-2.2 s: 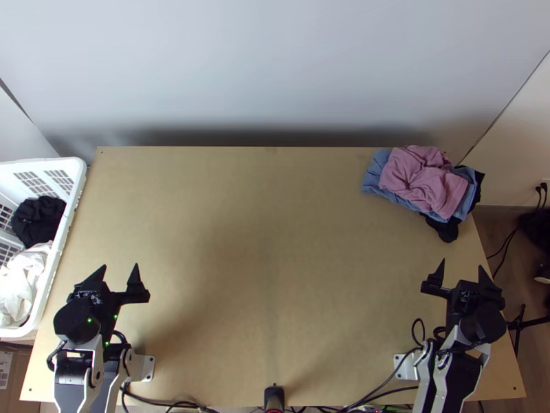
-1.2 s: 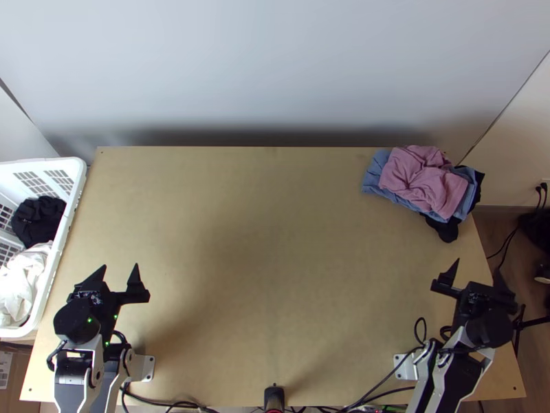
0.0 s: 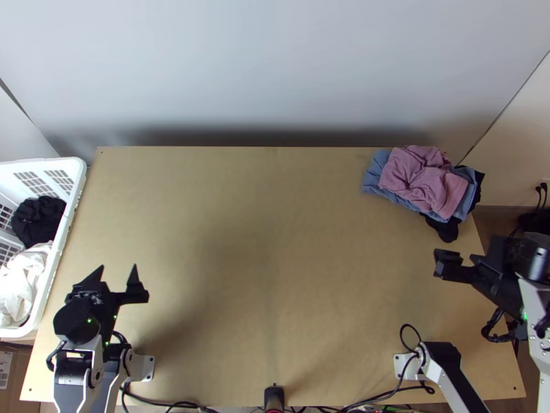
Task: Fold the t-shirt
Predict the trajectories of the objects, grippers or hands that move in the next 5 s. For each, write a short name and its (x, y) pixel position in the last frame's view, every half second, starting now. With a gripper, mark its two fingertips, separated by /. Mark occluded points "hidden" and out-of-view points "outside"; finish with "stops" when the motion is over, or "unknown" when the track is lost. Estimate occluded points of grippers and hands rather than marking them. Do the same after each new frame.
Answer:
white printed t-shirt: (19, 284) (19, 284) (19, 284) (19, 284) (19, 284) (19, 284) (19, 284) (19, 283) (18, 278) (22, 260) (54, 233)
robot's left gripper: (104, 266)/(138, 266) (62, 253)/(93, 236) (2, 228)/(27, 202) outside/(13, 209) outside/(13, 246) (4, 285)/(26, 266) (2, 288)/(24, 270) (16, 286)/(23, 280) (8, 259)/(8, 259) outside outside
robot's right gripper: (431, 249)/(470, 255) (422, 266)/(460, 269) (418, 275)/(455, 279) (417, 278)/(454, 282) (417, 276)/(454, 280) (416, 274)/(453, 278) (417, 272)/(453, 277) (418, 270)/(454, 275) (418, 270)/(454, 275) (418, 271)/(455, 276) (420, 275)/(457, 279)

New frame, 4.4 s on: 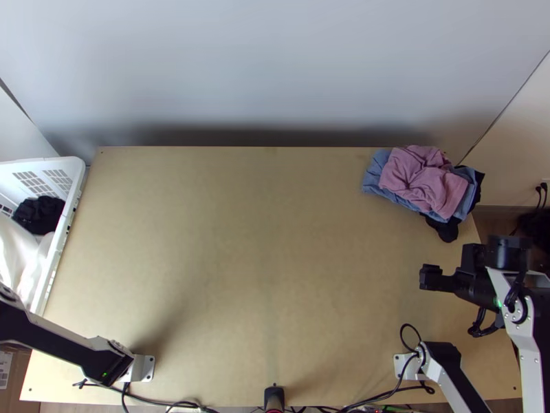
white printed t-shirt: (15, 265) (47, 239) (79, 212) (120, 198) (194, 234) (227, 246) (244, 257) stops
robot's left gripper: outside outside outside (68, 65)/(68, 65) (225, 144)/(225, 144) (315, 194)/(315, 194) (327, 187)/(352, 213) (227, 143)/(260, 162) (132, 159)/(170, 166) (108, 187)/(146, 190) (101, 193)/(139, 194)
robot's right gripper: (417, 272)/(454, 276) (420, 274)/(457, 279) (420, 279)/(457, 285) (421, 283)/(458, 289) (422, 288)/(459, 295) (420, 284)/(457, 289) (406, 256)/(442, 254) (368, 238)/(400, 230) (344, 262)/(372, 249) (328, 286)/(352, 268) (323, 297)/(344, 276)

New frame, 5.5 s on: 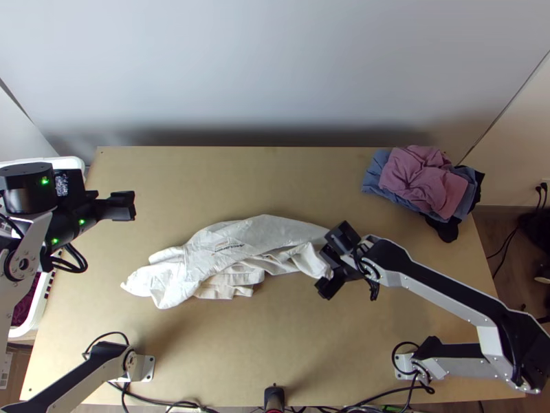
white printed t-shirt: (245, 259) (245, 259) (245, 258) (248, 256) (251, 253) (251, 252) (251, 252) (252, 251) (257, 246) (256, 235) (228, 208)
robot's left gripper: (99, 194)/(137, 194) (97, 194)/(135, 194) (99, 196)/(137, 196) (106, 200)/(143, 201) (152, 238)/(182, 251) (168, 271)/(188, 297) (173, 277)/(188, 305) (179, 283)/(184, 293) (173, 263)/(173, 263) (159, 201)/(159, 201) (86, 138)/(86, 138)
robot's right gripper: (317, 286)/(338, 263) (314, 277)/(334, 255) (321, 258)/(322, 256) (322, 232)/(323, 231) (328, 216)/(328, 216) (329, 213)/(330, 213) (330, 213)/(330, 212) (332, 212)/(332, 211) (337, 208)/(338, 207) (341, 189)/(341, 188) (361, 157)/(362, 156)

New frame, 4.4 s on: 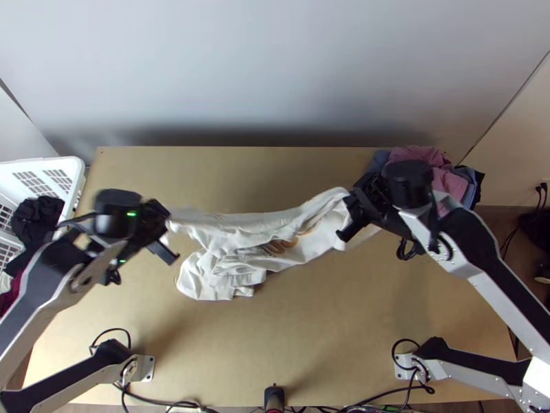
white printed t-shirt: (261, 240) (233, 213) (205, 186) (171, 197) (150, 215) (140, 231) (183, 230) (235, 228) (270, 239) (282, 244) (282, 244)
robot's left gripper: (165, 214)/(165, 214) (107, 150)/(107, 150) outside outside outside outside (31, 98)/(31, 98) (171, 103)/(171, 103) (275, 123)/(275, 123) (328, 146)/(331, 149) (275, 165)/(299, 184)
robot's right gripper: (340, 195)/(341, 194) (356, 162)/(357, 161) (386, 132)/(387, 131) (391, 118)/(392, 116) (316, 155)/(317, 154) (271, 177)/(272, 176) (313, 195)/(314, 194) (354, 218)/(354, 217) (378, 250)/(379, 249) stops

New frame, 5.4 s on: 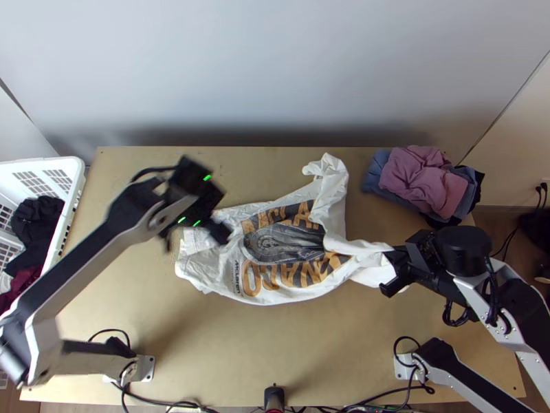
white printed t-shirt: (282, 244) (282, 244) (282, 244) (283, 244) (283, 244) (283, 244) (283, 243) (283, 243) (286, 239) (289, 229) (283, 219)
robot's left gripper: (203, 212)/(226, 235) (165, 267)/(185, 292) (169, 281)/(189, 305) (182, 284)/(202, 306) (195, 280)/(214, 301) (203, 283)/(217, 299) (200, 283)/(213, 297) (203, 291)/(208, 296) (201, 278)/(201, 278) (167, 240)/(167, 240) (126, 206)/(126, 206)
robot's right gripper: (382, 250)/(382, 249) (383, 247)/(384, 246) (385, 245)/(386, 245) (386, 243)/(387, 243) (389, 242)/(390, 241) (389, 241)/(390, 241) (389, 241)/(390, 240) (389, 239)/(390, 238) (390, 236)/(391, 236) (399, 215)/(400, 215) (420, 194)/(421, 194)

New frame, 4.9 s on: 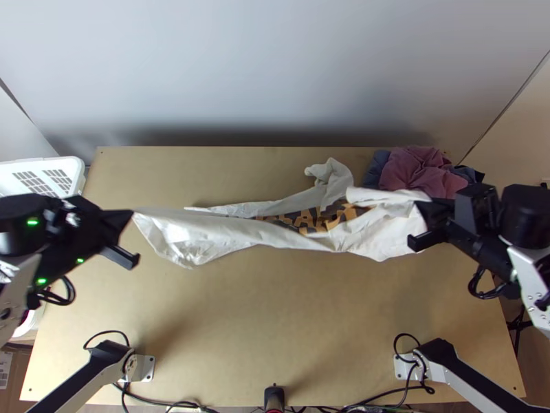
white printed t-shirt: (287, 220) (265, 213) (251, 199) (255, 187) (268, 214) (266, 285) (279, 281) (275, 262) (271, 242) (268, 232) (267, 235)
robot's left gripper: (135, 213)/(135, 213) (91, 185)/(91, 185) (60, 160)/(60, 160) (14, 123)/(14, 123) outside outside (28, 241)/(28, 241) (76, 206)/(76, 206) (117, 165)/(117, 165) (154, 156)/(154, 156) (161, 159)/(161, 159)
robot's right gripper: (414, 198)/(415, 198) (441, 182)/(442, 182) (451, 159)/(452, 159) (500, 124)/(501, 123) outside outside (529, 246)/(531, 246) (469, 193)/(469, 192) (414, 158)/(414, 158) (378, 149)/(378, 149) (362, 154)/(363, 154)

